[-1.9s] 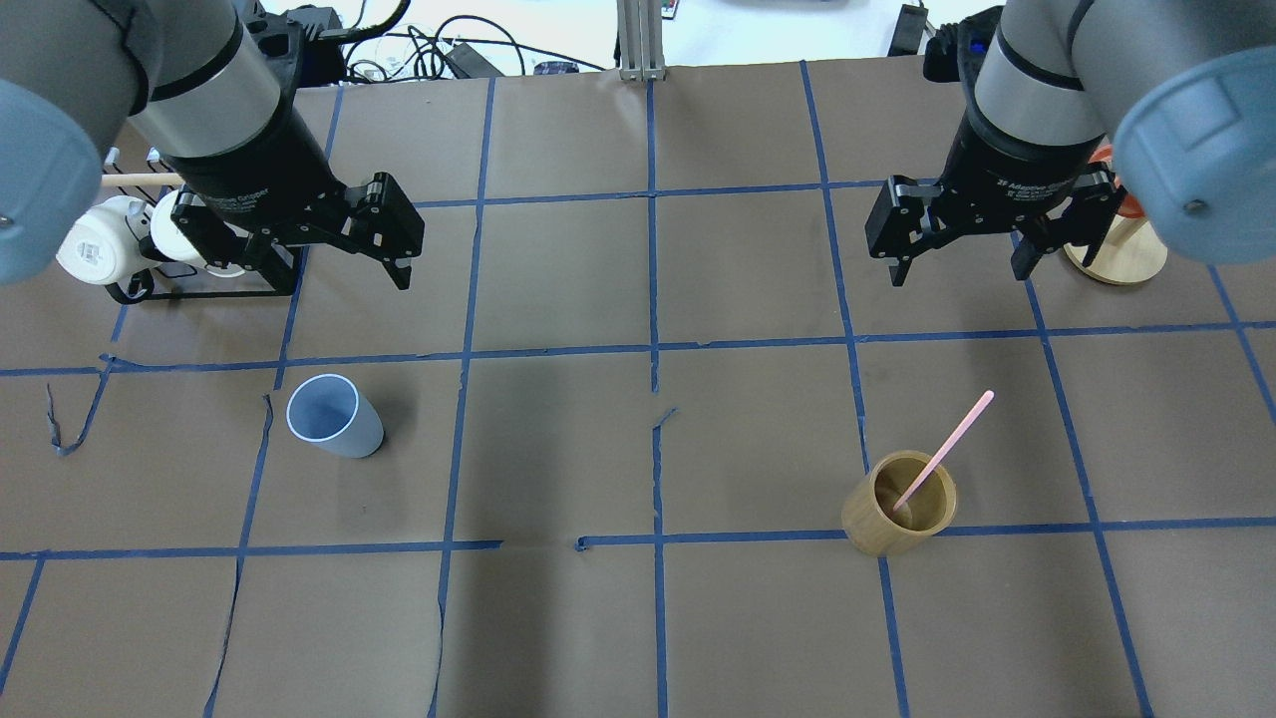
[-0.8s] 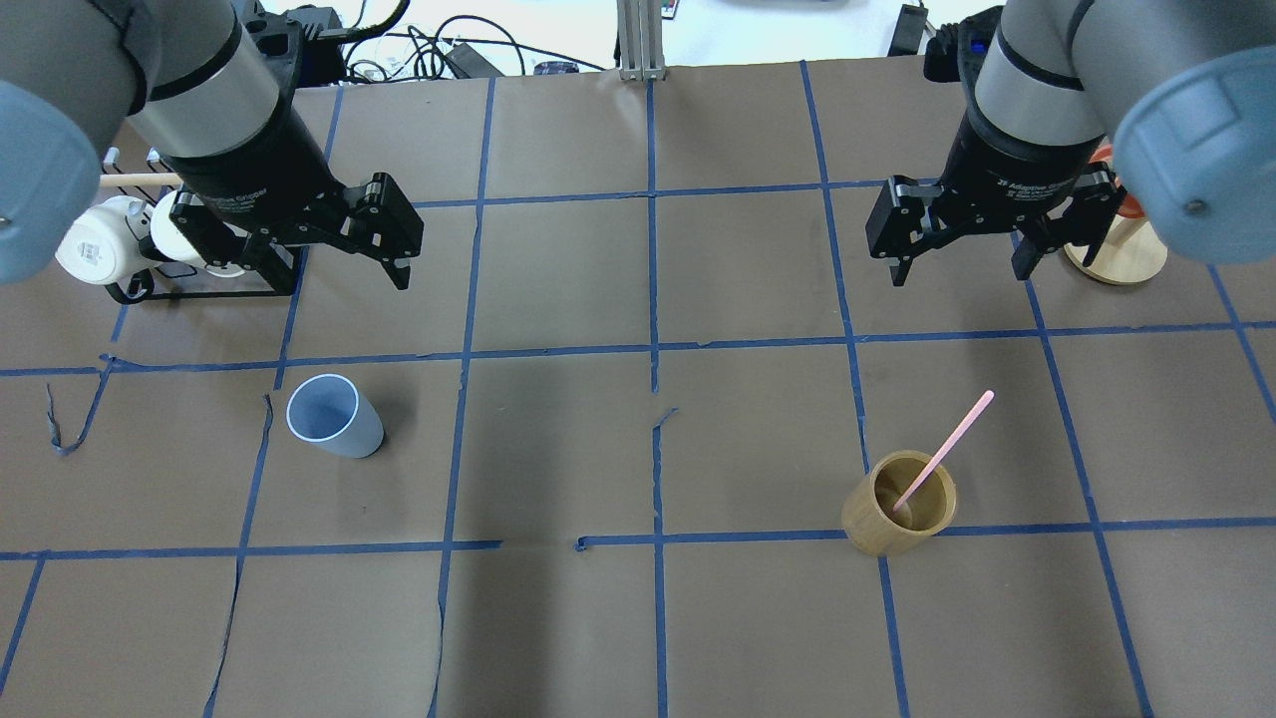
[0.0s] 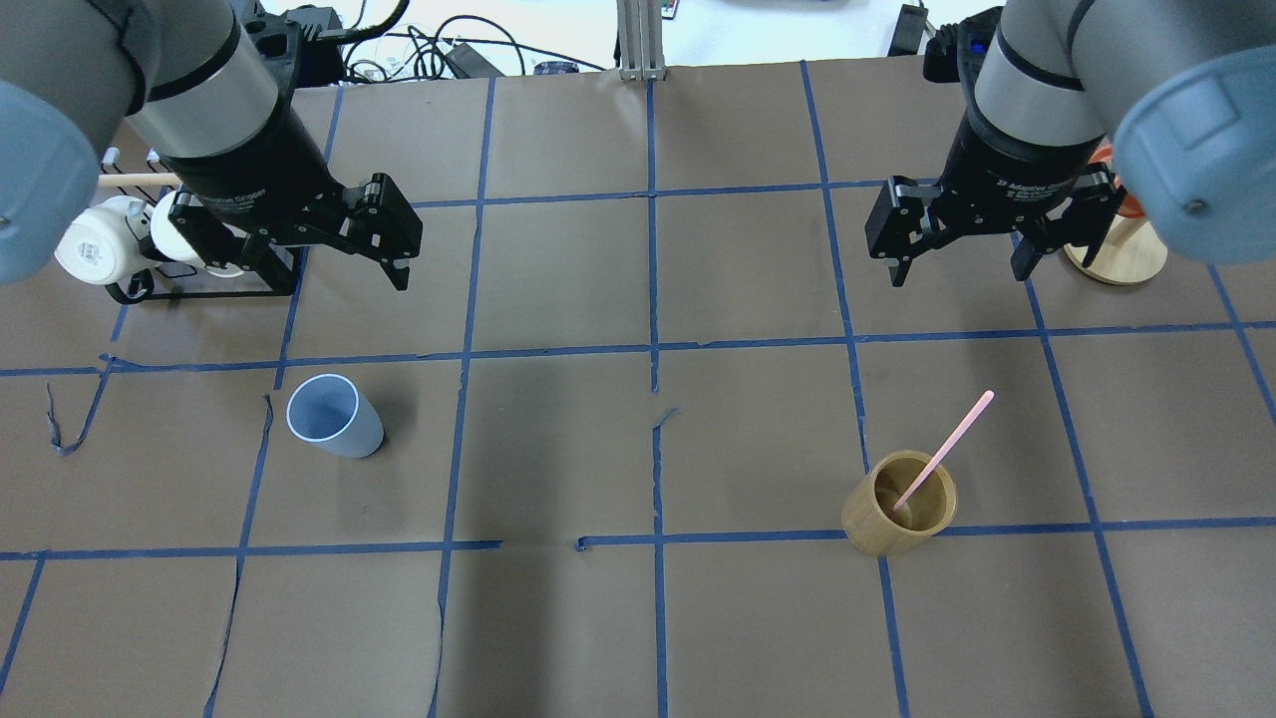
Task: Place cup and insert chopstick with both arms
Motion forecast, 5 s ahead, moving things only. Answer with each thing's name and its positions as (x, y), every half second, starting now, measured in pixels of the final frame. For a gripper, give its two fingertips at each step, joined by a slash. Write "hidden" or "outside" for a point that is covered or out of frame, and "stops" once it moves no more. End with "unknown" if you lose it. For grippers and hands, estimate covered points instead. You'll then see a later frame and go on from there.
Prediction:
light blue cup: (335, 415) (335, 415) (335, 415) (335, 415) (335, 415) (335, 415) (335, 415) (328, 416) (320, 417) (354, 401) (493, 383)
robot's left gripper: (292, 286)/(400, 280) (292, 287)/(400, 281) (266, 286)/(372, 290) (238, 307)/(337, 318) (231, 352)/(316, 358) (254, 386)/(332, 387) (287, 396)/(360, 387) (320, 402)/(364, 396) (342, 401)/(346, 400) (373, 382)/(376, 382) (515, 358)/(519, 357)
robot's right gripper: (895, 277)/(1005, 272) (893, 277)/(1002, 272) (893, 276)/(1003, 271) (891, 275)/(1001, 271) (892, 274)/(1001, 269) (892, 272)/(1002, 267) (892, 273)/(1001, 268) (891, 281)/(1000, 276) (895, 300)/(1003, 295) (890, 355)/(994, 360) (903, 382)/(1004, 396)

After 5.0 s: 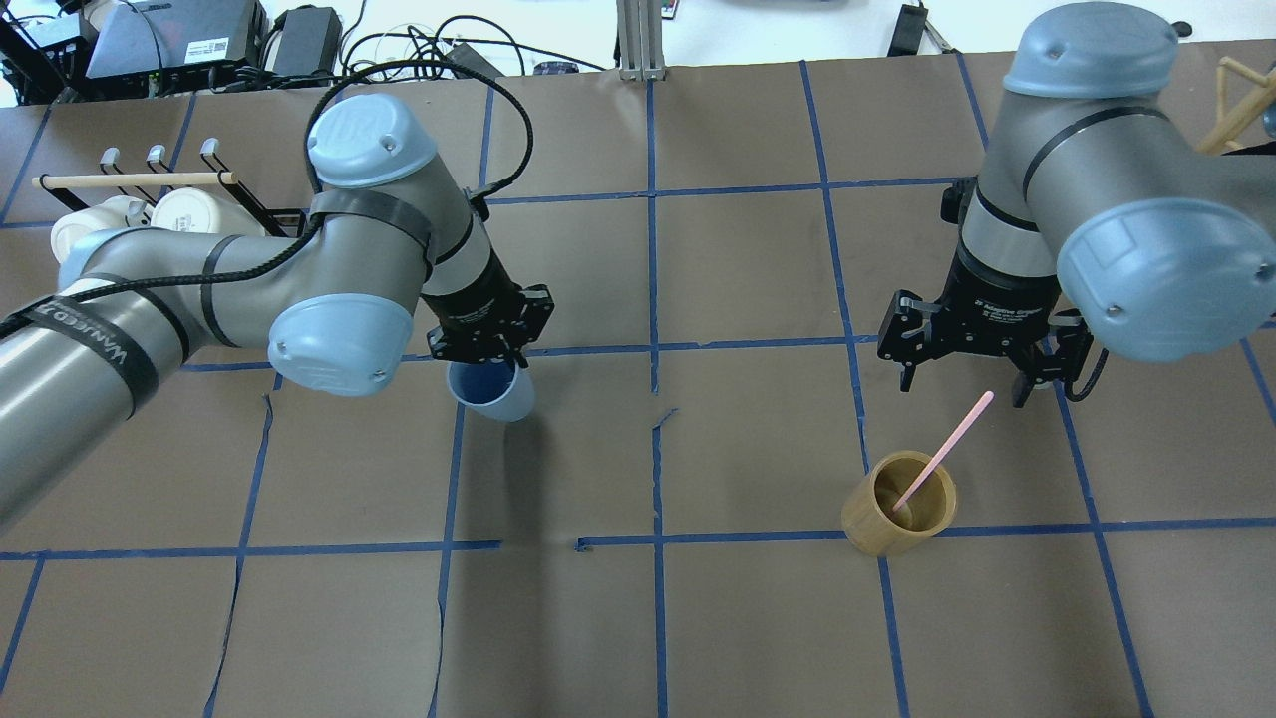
light blue cup: (490, 383) (563, 377) (634, 404) stops
pink chopstick: (939, 455) (939, 455) (940, 455) (949, 456) (947, 434) (940, 390) (917, 311) (813, 289) (747, 297) (684, 303) (655, 314)
tan wooden cup: (899, 503) (899, 503) (900, 503) (910, 507) (926, 512) (918, 507) (933, 519) stops
robot's left gripper: (510, 359)/(514, 357) (615, 355)/(618, 353) (657, 378)/(661, 376) (659, 386)/(667, 381) (618, 343)/(673, 315) (515, 269)/(601, 244) (350, 271)/(451, 267) (260, 279)/(367, 277) stops
robot's right gripper: (902, 382)/(1003, 395) (923, 402)/(1007, 418) (935, 416)/(989, 427) (952, 422)/(966, 425) (948, 398)/(957, 401) (945, 349)/(954, 352) (945, 258)/(955, 261) (836, 243)/(845, 247) (729, 256)/(738, 260) (675, 263)/(684, 267) (663, 279)/(671, 283)

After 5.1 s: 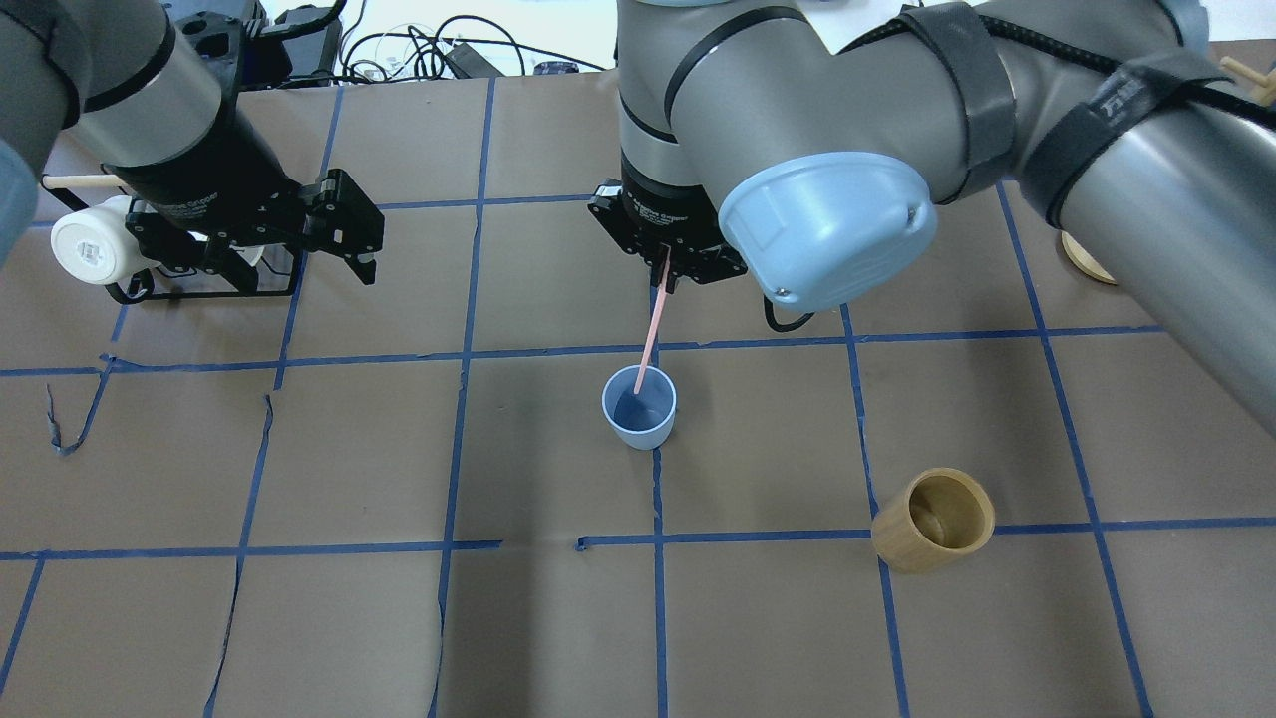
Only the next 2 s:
pink chopstick: (654, 317) (666, 361) stops
robot's right gripper: (662, 280)/(671, 284) (646, 268)/(693, 289) (642, 222)/(731, 261) (701, 185)/(794, 223) (841, 200)/(948, 215)

